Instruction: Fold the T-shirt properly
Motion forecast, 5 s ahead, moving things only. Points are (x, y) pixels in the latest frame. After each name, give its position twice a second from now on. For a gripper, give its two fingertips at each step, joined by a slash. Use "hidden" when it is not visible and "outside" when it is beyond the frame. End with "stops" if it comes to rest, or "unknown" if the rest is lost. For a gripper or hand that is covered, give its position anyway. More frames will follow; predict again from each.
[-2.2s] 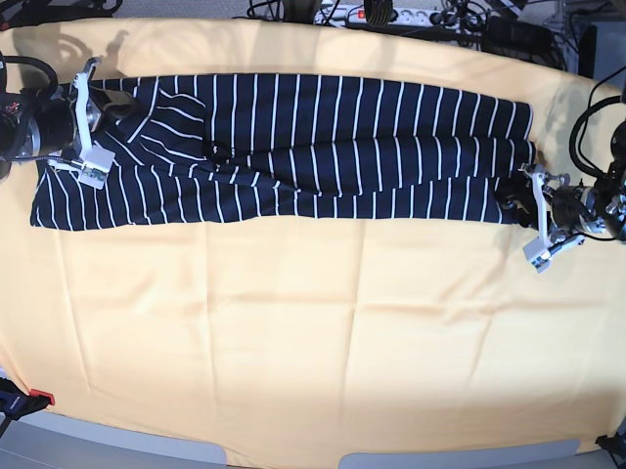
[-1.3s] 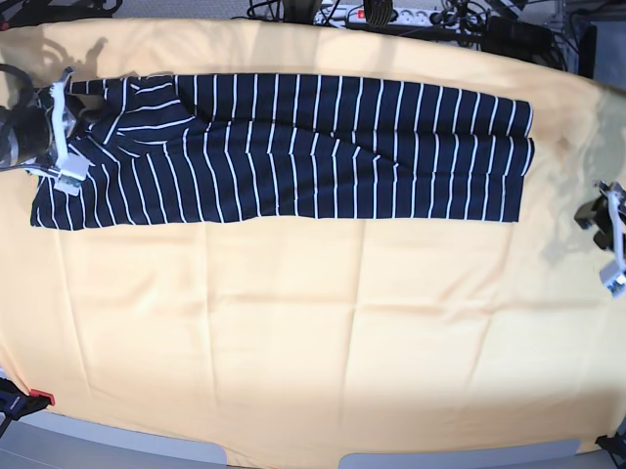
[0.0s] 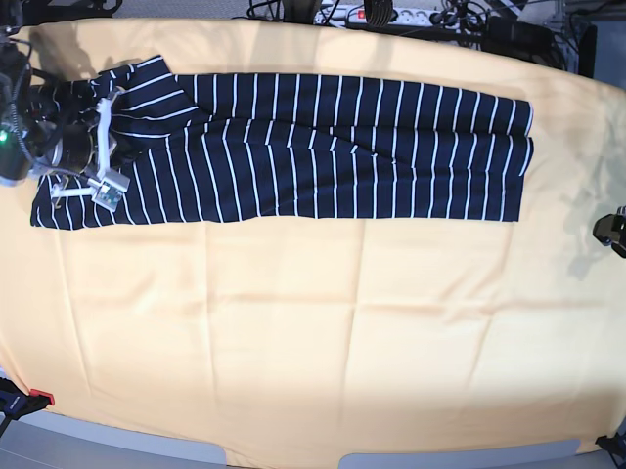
navy T-shirt with white stripes: (282, 149) (282, 149) (282, 149) (282, 149) (282, 149) (282, 149) (282, 149) (284, 152) (287, 156) (294, 158) (303, 159)
robot's left gripper: (616, 251)/(598, 238) (607, 202)/(593, 198) (552, 186)/(539, 185) (531, 192)/(518, 187) (561, 193)/(548, 193) (508, 174)/(499, 175) (501, 171)/(492, 172) (470, 168)/(464, 168) (499, 204)/(498, 204) (538, 209)/(535, 209) (543, 206)/(541, 205)
robot's right gripper: (138, 153)/(137, 154) (134, 143)/(133, 144) (134, 143)/(133, 145) (135, 145)/(134, 146) (135, 145)/(134, 146) (135, 145)/(134, 146) (135, 145)/(134, 146) (135, 145)/(134, 146) (137, 146)/(136, 147) (149, 153)/(148, 154) (156, 154)/(155, 155)

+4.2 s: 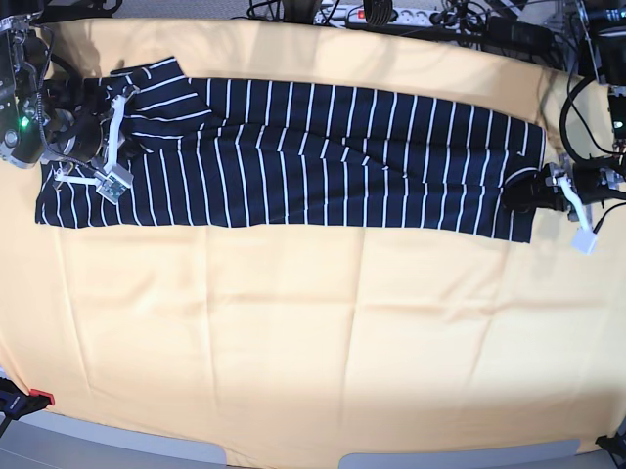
navy T-shirt with white stripes: (289, 157) (298, 158) (307, 160) (302, 160) (276, 158) (250, 156) stops
robot's left gripper: (510, 205)/(507, 205) (546, 211)/(544, 210) (544, 205)/(542, 205) (500, 224)/(497, 222) (410, 220)/(408, 217) (333, 206)/(331, 203) (323, 211)/(313, 192) (390, 241)/(389, 241) (341, 208)/(341, 208) (242, 162)/(242, 162) (267, 158)/(265, 150)
robot's right gripper: (144, 148)/(143, 150) (152, 155)/(151, 156) (162, 150)/(161, 151) (166, 150)/(165, 151) (166, 150)/(165, 151) (167, 149)/(166, 151) (171, 147)/(170, 148) stops

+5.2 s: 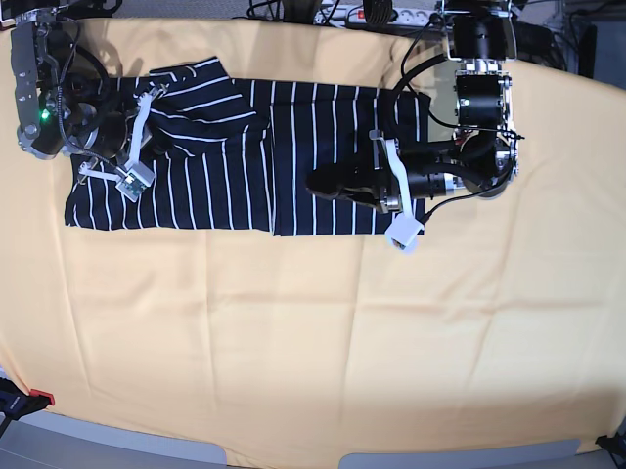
navy T-shirt with white stripes: (247, 156) (246, 155) (244, 153) (244, 153) (244, 153) (245, 153) (245, 153) (245, 153) (246, 153) (240, 149) (216, 148)
robot's left gripper: (306, 186)/(306, 186) (337, 173)/(337, 172) (334, 159)/(334, 159) (347, 158)/(347, 158) (347, 158)/(347, 158) (347, 158)/(347, 158) (347, 158)/(346, 158) (347, 157)/(347, 157) (347, 157)/(347, 157) (362, 180)/(362, 180) (463, 195)/(462, 194)
robot's right gripper: (176, 146)/(171, 151) (180, 192)/(159, 216) (78, 184)/(43, 194) (62, 159)/(38, 155) (98, 155)/(79, 154) (130, 153)/(115, 156) (87, 146)/(65, 147) (97, 146)/(76, 145) (129, 146)/(113, 145) (125, 140)/(122, 140) (72, 156)/(67, 157)

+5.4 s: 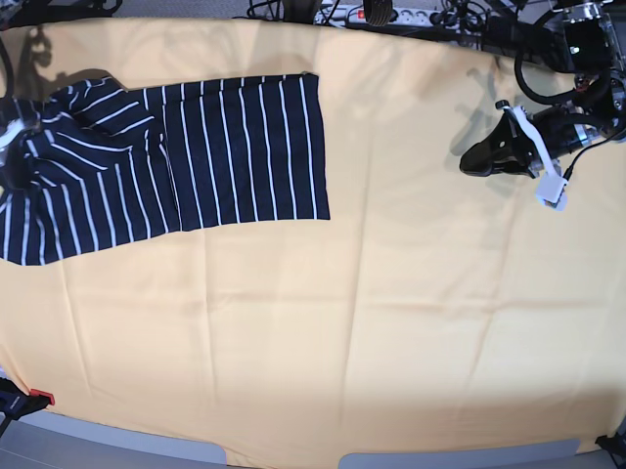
navy T-shirt with white stripes: (158, 159) (235, 155) (247, 151) (261, 148) (269, 146) (269, 146) (268, 145) (267, 145) (267, 145) (267, 153) (268, 167)
robot's left gripper: (465, 171)/(465, 171) (465, 169)/(464, 168) (464, 168)/(464, 168) (464, 169)/(464, 168) (446, 156)/(445, 156) (333, 72)/(333, 72) (329, 72)/(329, 72) (316, 64)/(316, 63) (308, 59)/(308, 58) (304, 84)/(304, 83) (322, 177)/(322, 177)
robot's right gripper: (28, 186)/(22, 188) (188, 160)/(183, 166) (290, 160)/(284, 167) (360, 145)/(329, 196) (248, 224)/(247, 225) (211, 247)/(209, 248) (221, 218)/(220, 219) (221, 218)/(220, 219) (224, 212)/(223, 213) (220, 209)/(219, 210) (211, 142)/(211, 144)

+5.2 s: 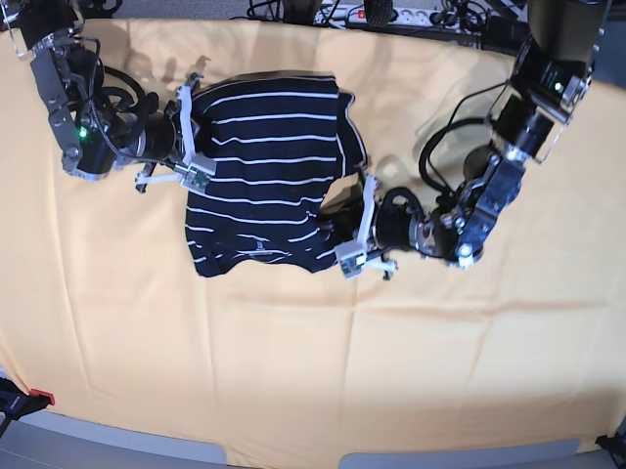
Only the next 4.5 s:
robot's left gripper: (327, 218)/(327, 217) (347, 248)/(347, 248) (356, 192)/(356, 191) (395, 144)/(395, 143) (457, 76)/(457, 76) outside outside outside outside outside
robot's right gripper: (217, 118)/(216, 119) (165, 167)/(164, 168) (123, 197)/(122, 199) (109, 127)/(108, 128) (88, 47)/(87, 48) outside outside outside outside outside

